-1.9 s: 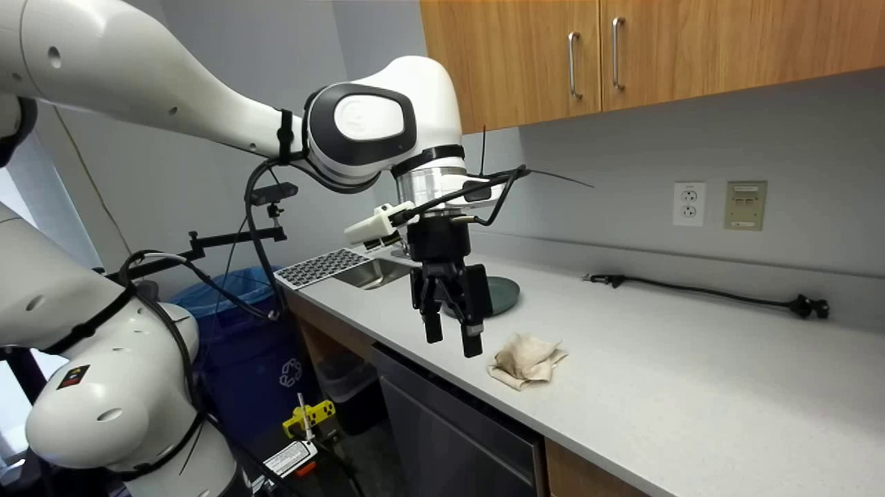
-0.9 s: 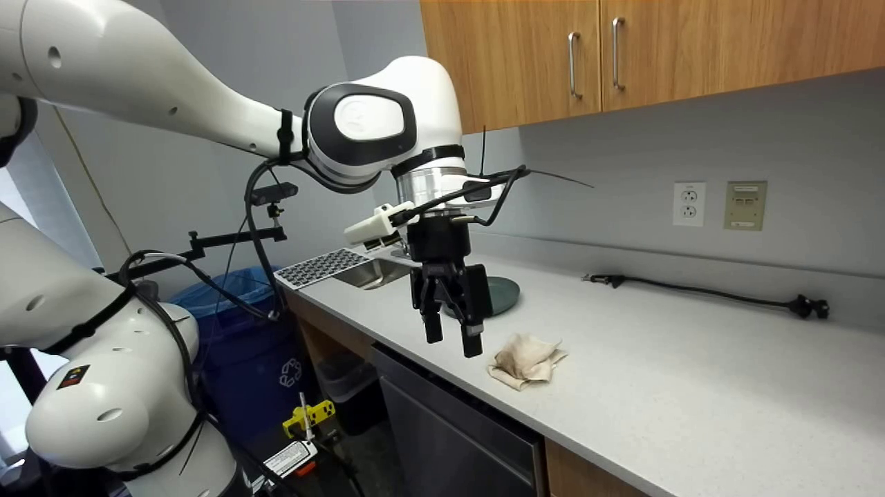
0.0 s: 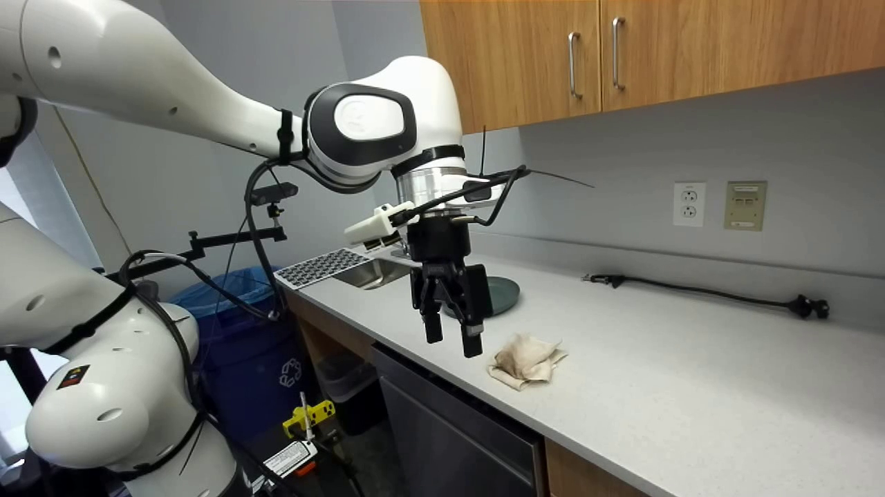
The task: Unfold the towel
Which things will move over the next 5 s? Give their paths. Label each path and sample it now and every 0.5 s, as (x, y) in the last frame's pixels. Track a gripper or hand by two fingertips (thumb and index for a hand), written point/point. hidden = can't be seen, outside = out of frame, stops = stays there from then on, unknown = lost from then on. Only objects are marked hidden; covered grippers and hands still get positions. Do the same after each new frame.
gripper: (475, 354)/(438, 342) (475, 354)/(438, 342) (475, 354)/(438, 342) (475, 354)/(438, 342) (475, 354)/(438, 342) (475, 354)/(438, 342) (475, 354)/(438, 342) (509, 254)/(466, 259) (525, 238)/(479, 246) (515, 249)/(473, 252) (509, 261)/(470, 261)

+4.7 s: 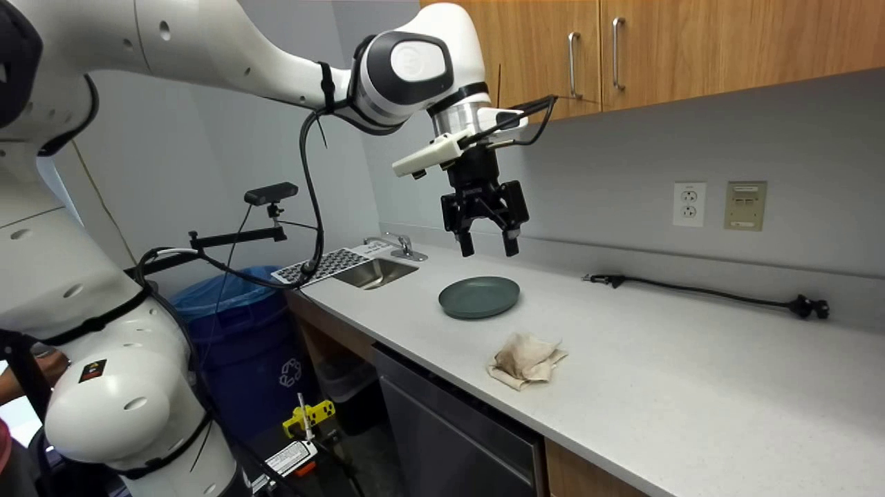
operator's hand: (55, 353)/(65, 363) outside outside (50, 431)/(61, 445) (34, 396)/(48, 412) (54, 371)/(68, 381) (50, 413)/(61, 427) (54, 428)/(65, 442) outside outside outside
gripper: (513, 254)/(472, 255) (510, 261)/(471, 261) (516, 273)/(477, 273) (536, 293)/(497, 294) (540, 307)/(500, 305) (536, 313)/(504, 310) (543, 338)/(505, 333) (556, 341)/(519, 335) (566, 346)/(530, 340) (563, 355)/(540, 350) (569, 350)/(534, 343)

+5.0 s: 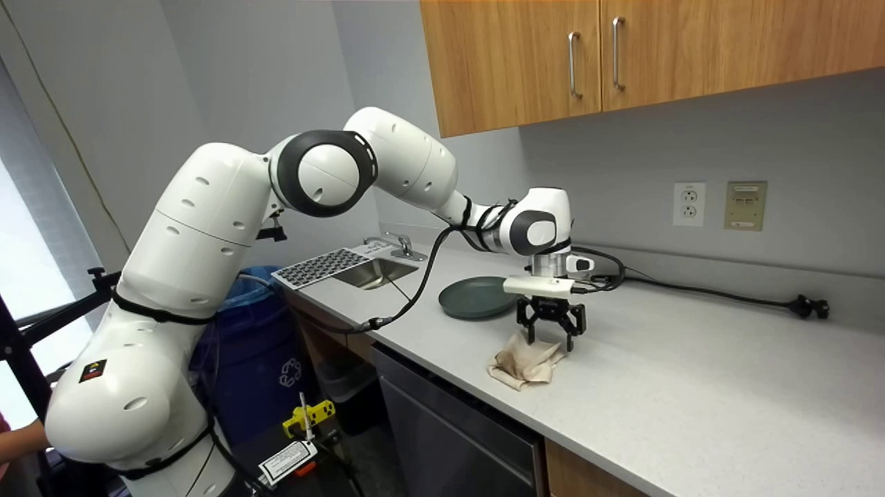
beige stained towel: (527, 360) (527, 360) (526, 360) (527, 357) (549, 349) (575, 338) (585, 312) (598, 296) (595, 292) (590, 289) (552, 323)
operator's hand: outside outside (58, 376)/(69, 388) (33, 328)/(46, 357) (8, 304)/(12, 382) outside outside (3, 255)/(6, 266) (5, 271)/(13, 288) (8, 287)/(21, 311) (8, 300)/(26, 313)
gripper: (569, 350)/(534, 343) (563, 349)/(537, 345) (549, 350)/(545, 349) (551, 332)/(551, 332) (565, 299)/(564, 299) (563, 263)/(562, 264) (582, 233)/(581, 233) (595, 211)/(595, 211) (608, 177)/(608, 178) (588, 191)/(588, 191) (514, 254)/(513, 254)

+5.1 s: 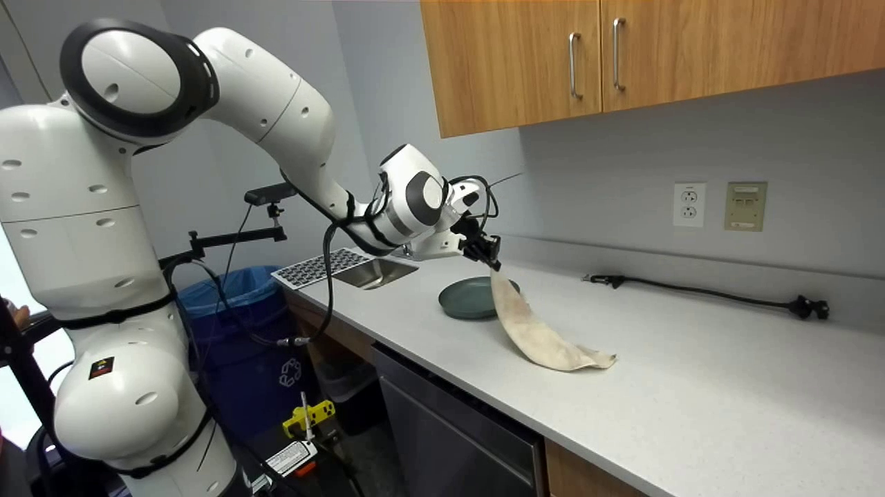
beige stained towel: (539, 334) (519, 341) stops
operator's hand: (8, 304)/(28, 312) (13, 315)/(31, 310) (7, 358)/(19, 371) (21, 403)/(37, 418) (26, 413)/(42, 429) (28, 415)/(43, 431) (30, 417)/(44, 433) (33, 417)/(47, 438) (33, 414)/(48, 436) (30, 412)/(42, 432) (18, 392)/(34, 411)
gripper: (497, 267)/(497, 267) (455, 298)/(448, 298) (483, 308)/(456, 309) (511, 331)/(475, 328) (529, 362)/(493, 353) (539, 359)/(503, 350) (544, 367)/(507, 357) (548, 370)/(511, 360) (553, 369)/(516, 360) (545, 371)/(520, 364) (535, 372)/(531, 371)

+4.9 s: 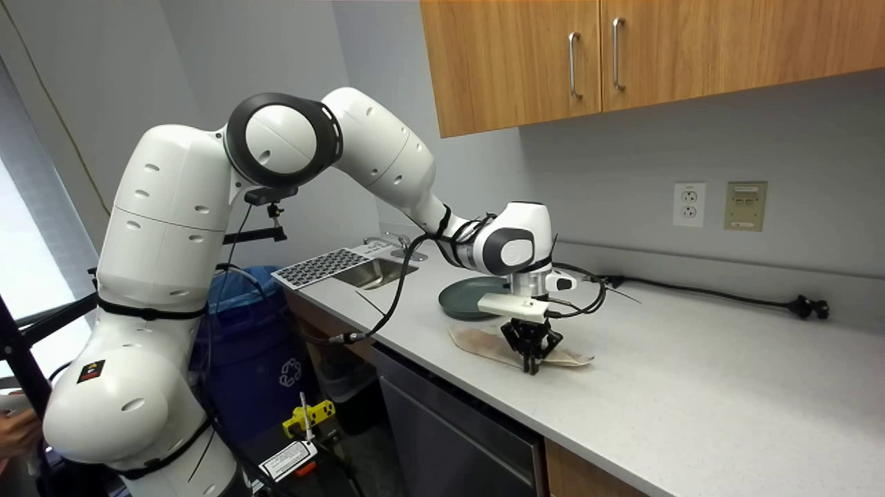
beige stained towel: (516, 345) (520, 345) (550, 326) (546, 320) (542, 314) (546, 320) (567, 350) (578, 367) stops
operator's hand: (21, 396)/(37, 417) (6, 360)/(16, 374) (29, 286)/(32, 312) (44, 313)/(44, 335) (59, 340)/(56, 359) (70, 357)/(63, 373) (71, 354)/(60, 368) (68, 363)/(60, 377) (60, 387)/(64, 401) (55, 400)/(66, 414) outside
gripper: (536, 373)/(529, 371) (545, 356)/(544, 356) (556, 299)/(555, 299) (525, 252)/(524, 252) (513, 234)/(511, 234) (559, 295)/(558, 296) (578, 319)/(577, 320) (578, 321)/(563, 332) (576, 314)/(548, 323) (577, 334)/(548, 332) (574, 335)/(563, 333)

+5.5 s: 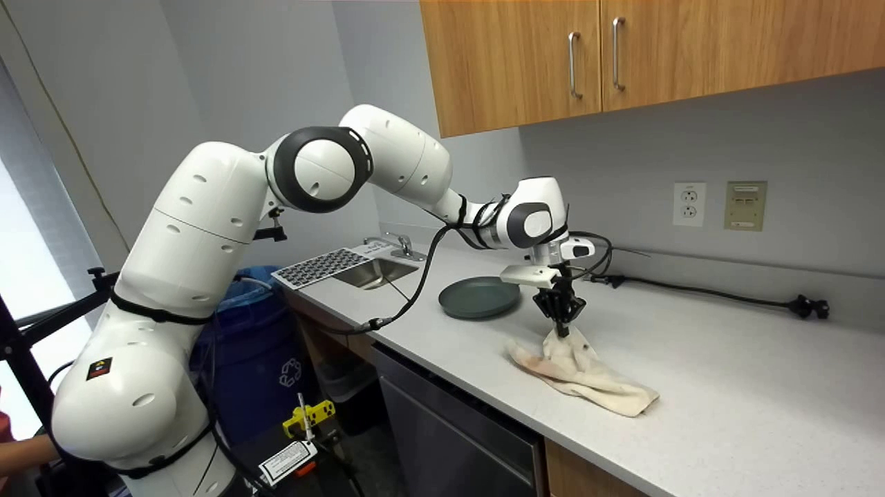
beige stained towel: (578, 371) (578, 371) (577, 370) (574, 364) (574, 364) (574, 364) (574, 364) (574, 364) (574, 364) (572, 357) (570, 348)
gripper: (565, 336)/(565, 336) (558, 340)/(557, 340) (561, 339)/(561, 339) (560, 315)/(560, 315) (572, 303)/(572, 303) (588, 307)/(587, 307) (578, 312)/(578, 312) (562, 338)/(562, 338) (557, 344)/(557, 344) (560, 336)/(559, 336) (554, 321)/(554, 321)

